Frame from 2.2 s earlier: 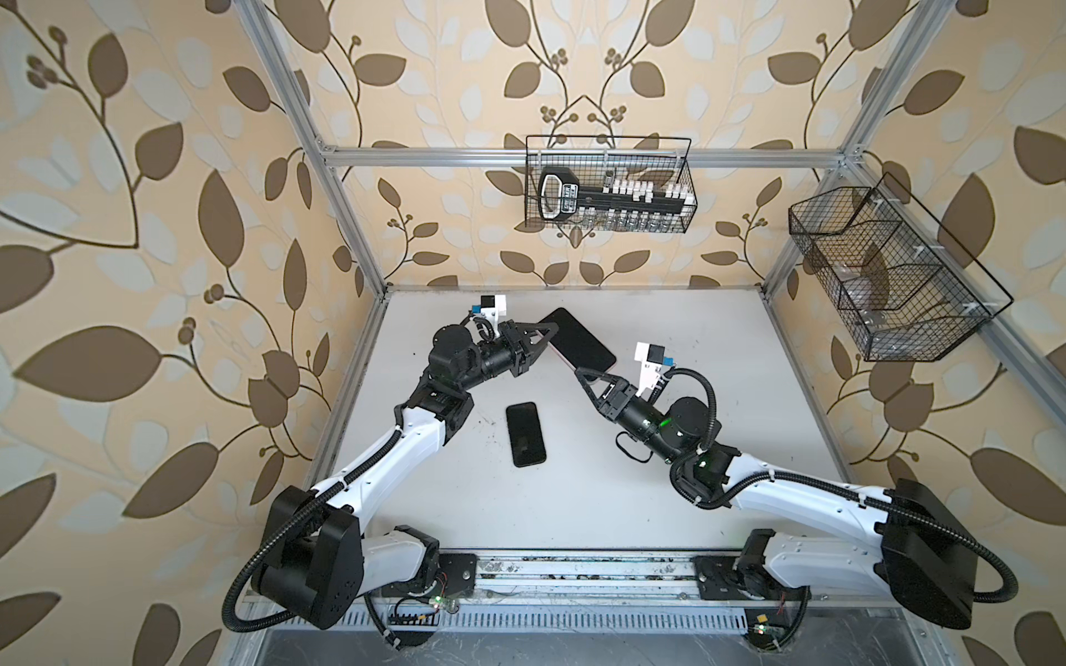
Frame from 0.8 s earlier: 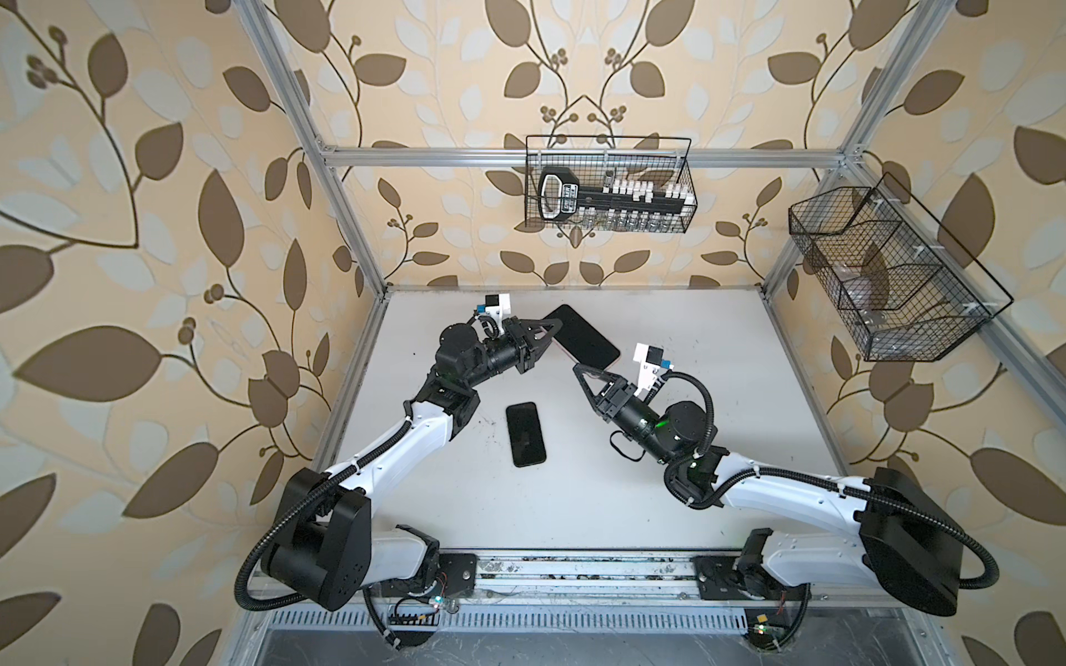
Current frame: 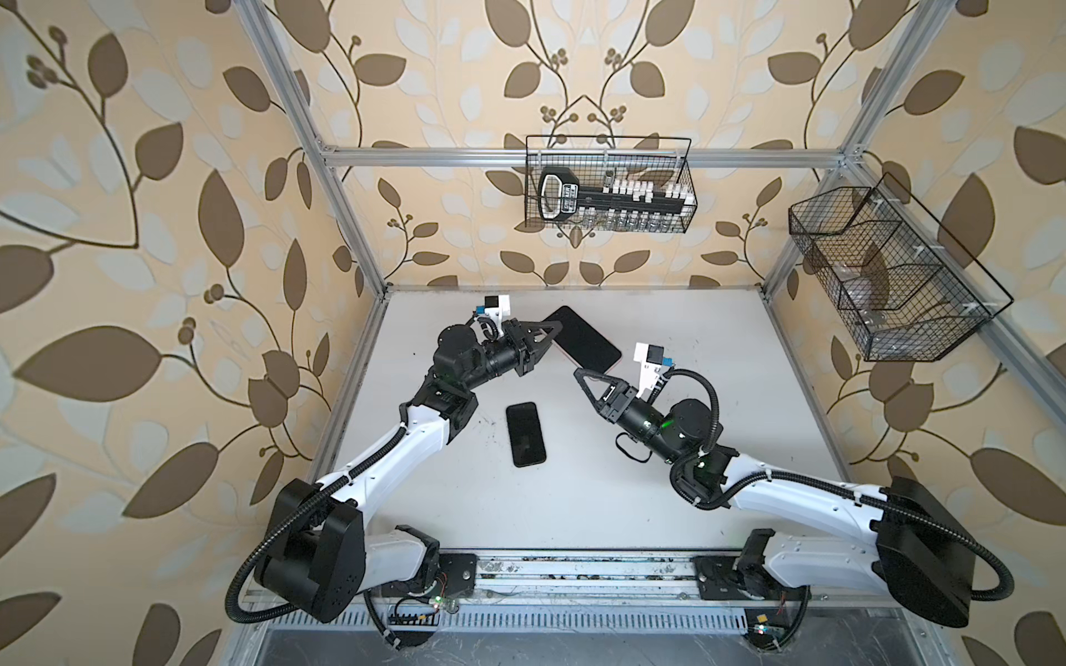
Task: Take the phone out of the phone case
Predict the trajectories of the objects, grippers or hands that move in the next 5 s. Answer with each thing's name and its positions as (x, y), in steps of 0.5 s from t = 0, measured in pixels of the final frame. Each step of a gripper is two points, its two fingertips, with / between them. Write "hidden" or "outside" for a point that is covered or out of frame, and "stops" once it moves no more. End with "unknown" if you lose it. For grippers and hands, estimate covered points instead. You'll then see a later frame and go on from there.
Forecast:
black smartphone: (581, 340) (588, 338) (587, 344) (588, 348) (585, 347) (580, 339) (574, 343) (567, 369) (565, 380) stops
pink phone case: (581, 341) (588, 339) (587, 345) (588, 350) (585, 348) (580, 340) (574, 345) (567, 370) (565, 380) stops
robot's left gripper: (559, 328)/(559, 325) (562, 326)/(563, 323) (561, 334)/(562, 330) (562, 338)/(562, 334) (558, 337)/(558, 333) (560, 321)/(560, 317) (561, 330)/(563, 329) (564, 351)/(565, 352) stops
robot's right gripper: (576, 372)/(577, 373) (581, 373)/(582, 372) (581, 377)/(583, 376) (582, 380)/(585, 378) (593, 383)/(595, 381) (597, 390)/(602, 386) (609, 400)/(615, 375) (594, 414)/(601, 392) (585, 430)/(588, 407) (574, 431)/(575, 414) (574, 430)/(575, 423)

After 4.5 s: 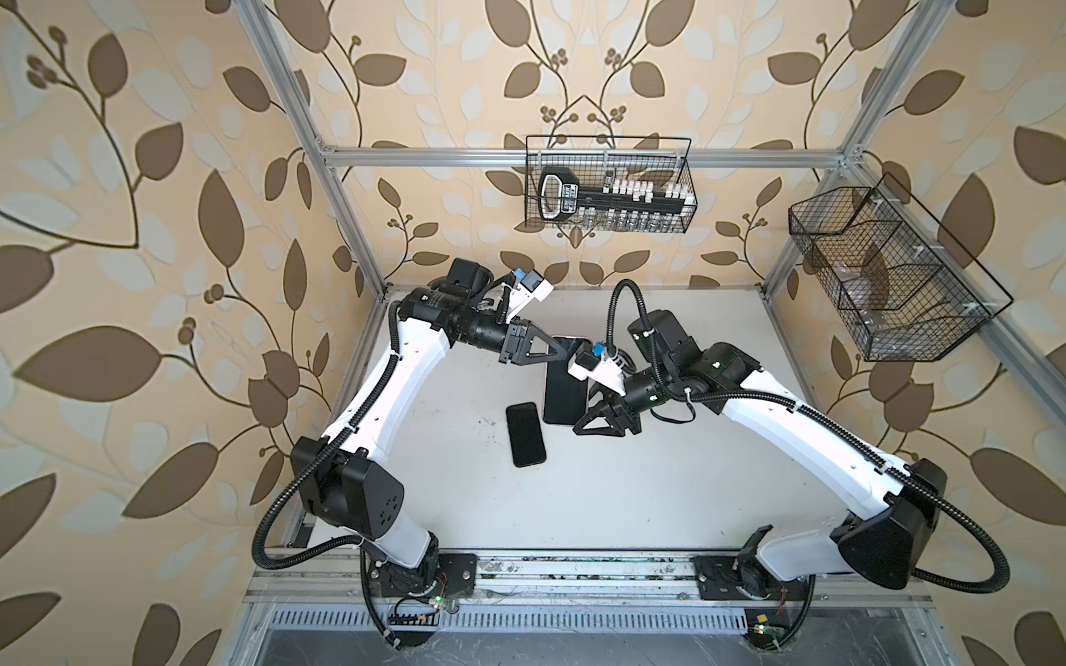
black smartphone: (566, 381) (565, 382) (561, 385) (556, 385) (551, 393) (558, 386) (570, 374) (575, 366) (580, 356) (582, 347) (583, 341)
pink phone case: (566, 381) (565, 382) (561, 385) (556, 385) (551, 393) (558, 386) (570, 374) (575, 366) (580, 356) (582, 347) (583, 341)
robot's left gripper: (567, 353)/(567, 355) (566, 354)/(567, 355) (568, 352)/(567, 353) (569, 349)/(568, 350) (572, 354)/(571, 354) (574, 351)/(574, 351) (581, 339)/(582, 340) (586, 333)/(587, 333) (586, 321)/(587, 321) (583, 317)/(584, 316) (577, 308)/(579, 306)
robot's right gripper: (574, 431)/(575, 414) (574, 430)/(575, 423) (568, 434)/(568, 429) (560, 434)/(560, 428) (551, 440)/(552, 435) (554, 434)/(554, 429) (571, 418)/(573, 413) (576, 408)/(578, 405) (588, 382)/(591, 379) (592, 379)/(596, 376) (586, 386)/(588, 387)

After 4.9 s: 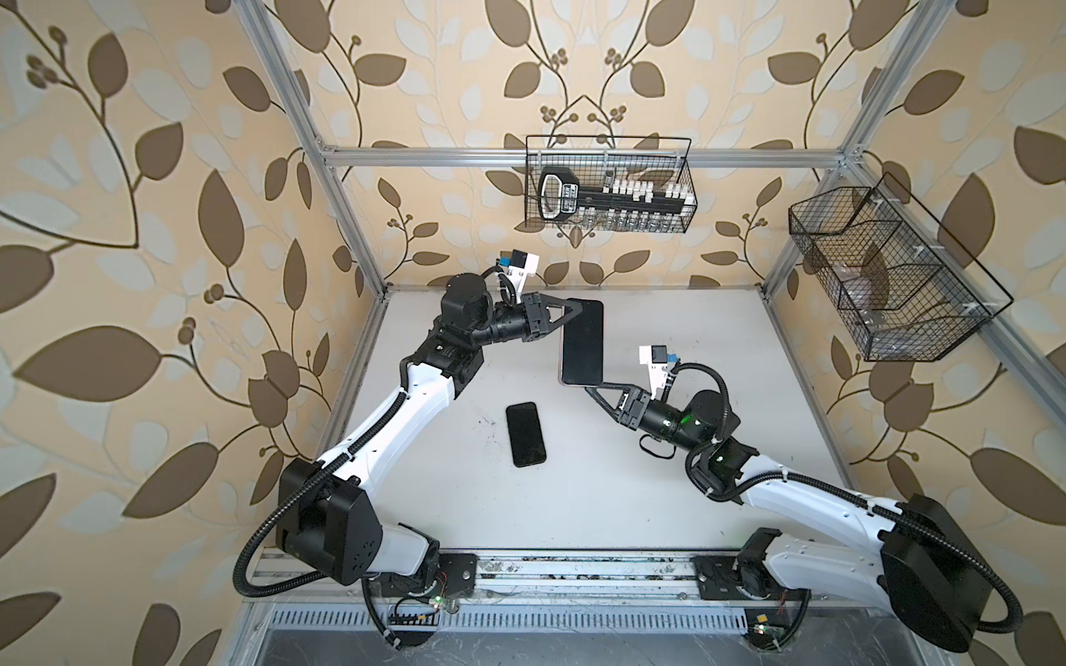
robot's left gripper: (579, 309)/(581, 307) (569, 306)/(571, 305) (570, 304)/(572, 302) (566, 298)/(568, 296) (563, 302)/(564, 300) (563, 299)/(564, 297) stops
robot's right gripper: (586, 387)/(589, 388) (586, 377)/(585, 379) (624, 376)/(626, 375) (600, 393)/(603, 394) (597, 379)/(598, 378) (593, 376)/(594, 375) stops

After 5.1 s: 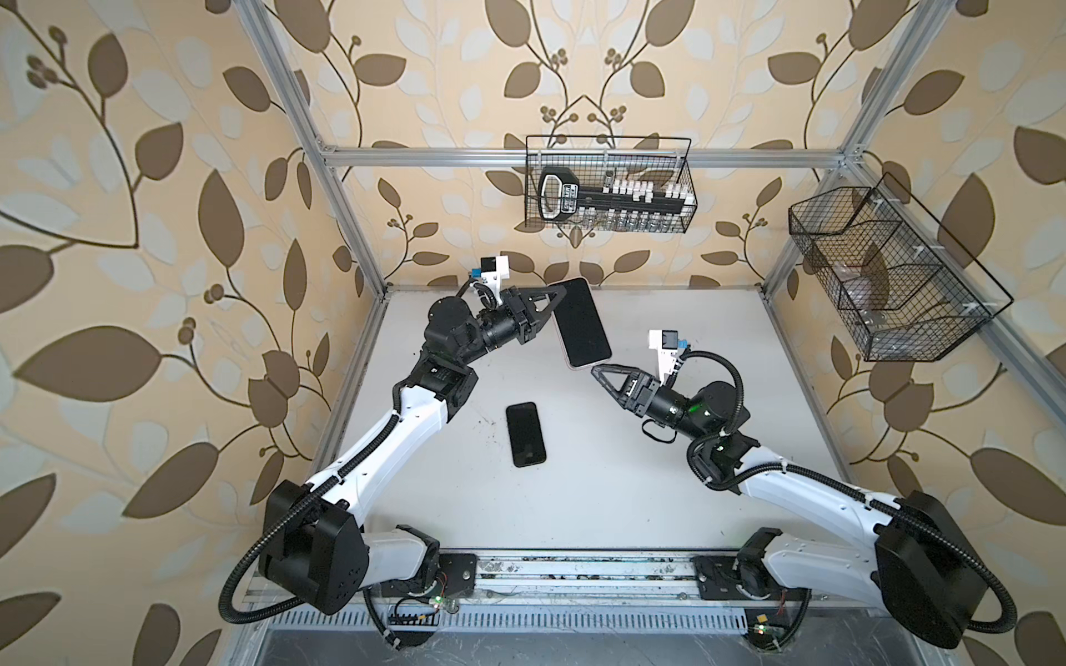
robot's left gripper: (564, 293)/(564, 290) (565, 292)/(565, 289) (566, 294)/(567, 291) (567, 294)/(568, 292) (566, 294)/(566, 292) (563, 293)/(563, 290) (571, 297)/(571, 295) (573, 299)/(573, 297) (575, 302)/(576, 299) (574, 318)/(580, 306) (571, 328)/(582, 305)

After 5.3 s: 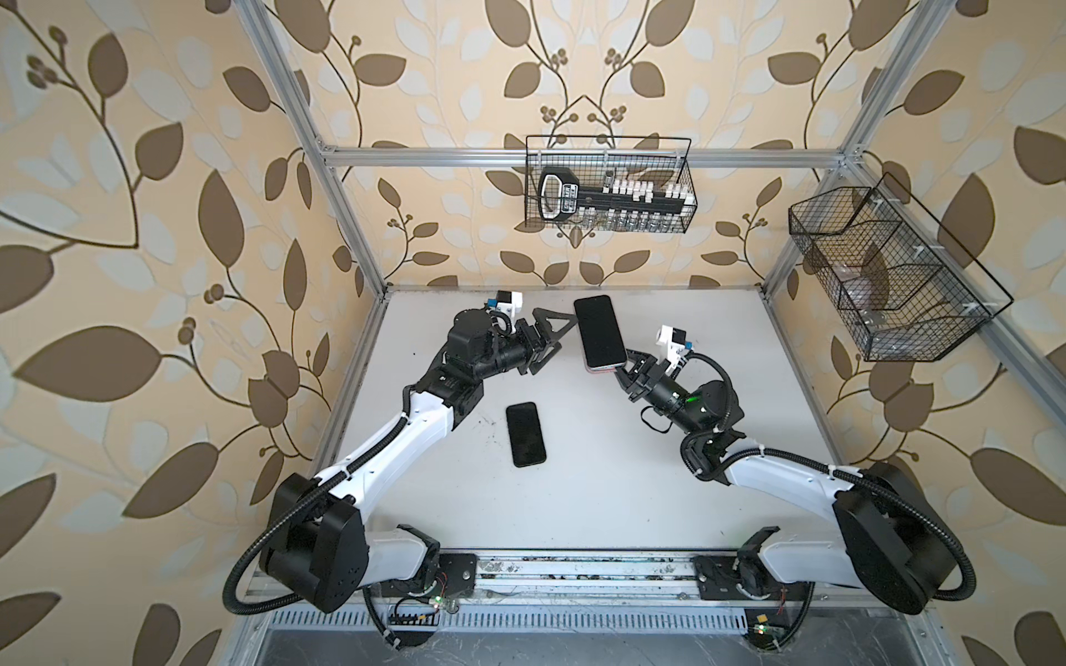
black smartphone: (600, 331) (596, 335) (587, 336) (585, 335) (585, 336) (586, 336) (587, 338) (590, 340) (585, 343) stops
pink phone case: (600, 333) (596, 338) (587, 339) (585, 338) (585, 339) (586, 340) (588, 342) (591, 343) (586, 347) (581, 352) (578, 353)
robot's left gripper: (562, 345)/(577, 320) (553, 359)/(565, 327) (581, 378)/(590, 342) (592, 379)/(601, 343) (592, 377)/(601, 341) (592, 377)/(601, 342) (592, 377)/(600, 341) (589, 375)/(598, 340) (586, 370)/(595, 344) (583, 367)/(591, 349) (580, 363)/(583, 357)
robot's right gripper: (606, 348)/(605, 349) (603, 350)/(602, 351) (592, 352)/(592, 353) (591, 351)/(590, 352) (591, 350)/(591, 351) (591, 354)/(591, 355) (594, 356)/(593, 357) (595, 357)/(595, 358) (592, 360)/(592, 361) (586, 364)/(586, 365) (584, 365)/(583, 366)

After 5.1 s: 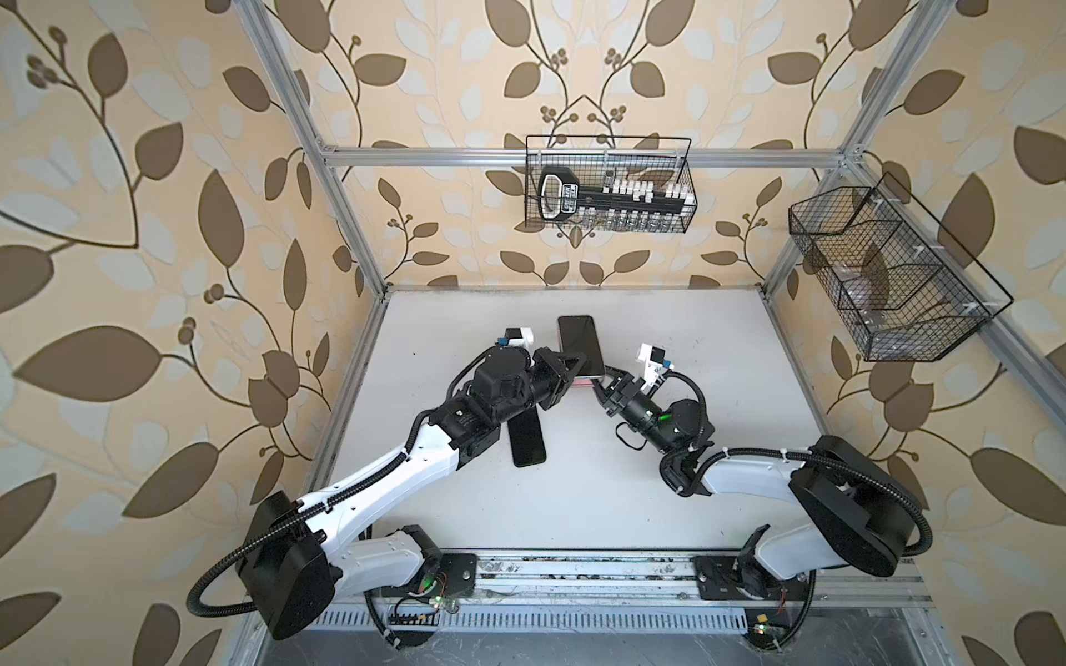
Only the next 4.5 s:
black smartphone: (580, 345) (583, 345) (583, 341) (582, 338) (577, 336) (566, 336) (554, 336) (546, 337) stops
pink phone case: (578, 353) (578, 355) (575, 363) (580, 370) (606, 374) (635, 389) (665, 405) (689, 422) (693, 429) (695, 433)
robot's left gripper: (581, 360)/(583, 357) (585, 358)/(586, 355) (587, 360)/(588, 357) (585, 349)/(586, 346) (574, 349)/(575, 346) (550, 346)/(552, 343) (548, 349)/(549, 346) stops
robot's right gripper: (585, 364)/(584, 365) (583, 366)/(583, 367) (580, 373)/(581, 374) (582, 382)/(583, 383) (618, 381)/(618, 382) (668, 399)/(669, 401) (674, 420)/(675, 422) (694, 433)/(695, 435) (699, 440)/(706, 448) (711, 441)/(724, 453)

